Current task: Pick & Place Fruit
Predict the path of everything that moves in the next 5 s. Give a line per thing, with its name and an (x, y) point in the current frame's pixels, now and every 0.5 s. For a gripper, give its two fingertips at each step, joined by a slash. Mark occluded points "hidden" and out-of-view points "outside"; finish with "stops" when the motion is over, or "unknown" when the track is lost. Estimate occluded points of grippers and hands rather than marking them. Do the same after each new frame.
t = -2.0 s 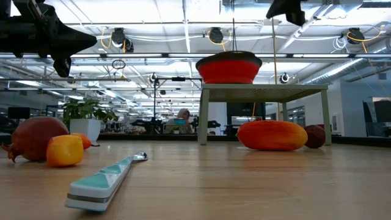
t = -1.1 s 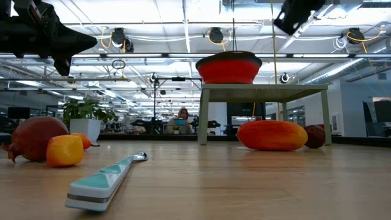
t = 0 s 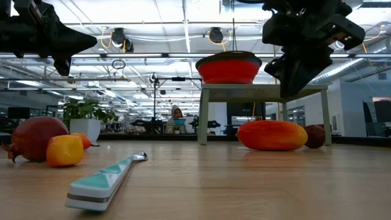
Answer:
red-orange mango: (272, 135) (272, 135) (272, 135) (272, 135) (272, 135) (273, 129) (265, 85) (247, 12) (246, 0) hidden hidden
robot's right gripper: (289, 95)/(283, 98) (296, 98)/(281, 105) (296, 111)/(280, 114) (282, 119)/(268, 120) (278, 138)/(265, 137) (282, 140)/(272, 139) (276, 92)/(266, 99) outside/(238, 10) outside outside outside

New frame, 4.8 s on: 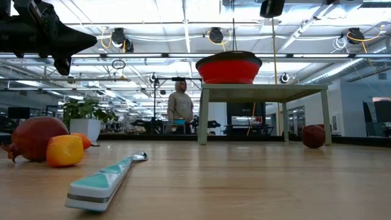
red-orange mango: hidden hidden (241, 1) (245, 15) (268, 50) (261, 40) (245, 18) (231, 11) (222, 37) (224, 53) (225, 63)
robot's left gripper: (97, 41)/(97, 40) (97, 41)/(97, 40) (97, 42)/(97, 40) (97, 42)/(97, 40) (98, 43)/(98, 42) (99, 45)/(98, 43) (99, 45)/(98, 43) (99, 45)/(98, 44) (99, 46)/(98, 44) (99, 51)/(98, 49) (99, 51)/(98, 49)
robot's right gripper: outside outside outside/(237, 9) (246, 4)/(239, 24) (274, 50)/(265, 64) (281, 50)/(269, 62) (238, 7)/(238, 10) (229, 7)/(235, 9) (219, 37)/(226, 39) (221, 57)/(227, 60) (227, 62)/(232, 65)

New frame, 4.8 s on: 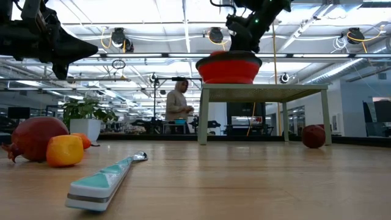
robot's right gripper: (227, 62)/(232, 64) (226, 60)/(230, 64) (227, 62)/(233, 66) (227, 69)/(232, 74) (228, 70)/(233, 75) (227, 70)/(232, 75) (232, 53)/(236, 57) (238, 25)/(239, 26) (245, 24)/(245, 24) (261, 23)/(261, 23) (281, 12)/(281, 12)

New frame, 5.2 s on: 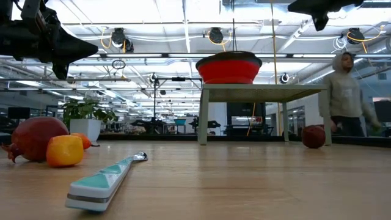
robot's left gripper: (99, 50)/(98, 49) (99, 50)/(98, 49) (99, 45)/(98, 44) (105, 31)/(105, 30) (123, 24)/(123, 22) (113, 35)/(113, 33) (68, 44)/(67, 42) (13, 47)/(12, 45) outside outside outside
robot's right gripper: (288, 10)/(288, 10) (299, 20)/(299, 20) (305, 33)/(305, 34) (308, 36)/(308, 36) stops

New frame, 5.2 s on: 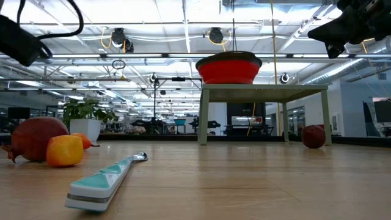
yellow-brown pear: hidden hidden hidden hidden (0, 134) (0, 134) (1, 129) (4, 117) (50, 77) (106, 30) (137, 9)
robot's left gripper: outside outside outside outside outside outside outside outside (21, 94)/(12, 81) (102, 58)/(97, 38) outside

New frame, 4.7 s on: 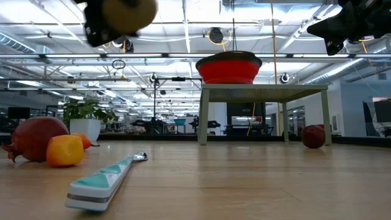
yellow-brown pear: (129, 11) (142, 8) (155, 4) hidden hidden hidden hidden (149, 0) (149, 6) (149, 16) (156, 23)
robot's left gripper: (139, 30)/(139, 4) outside (171, 13)/outside outside outside outside outside outside (157, 15)/(163, 6) (157, 23)/(163, 11) (163, 40)/(171, 31)

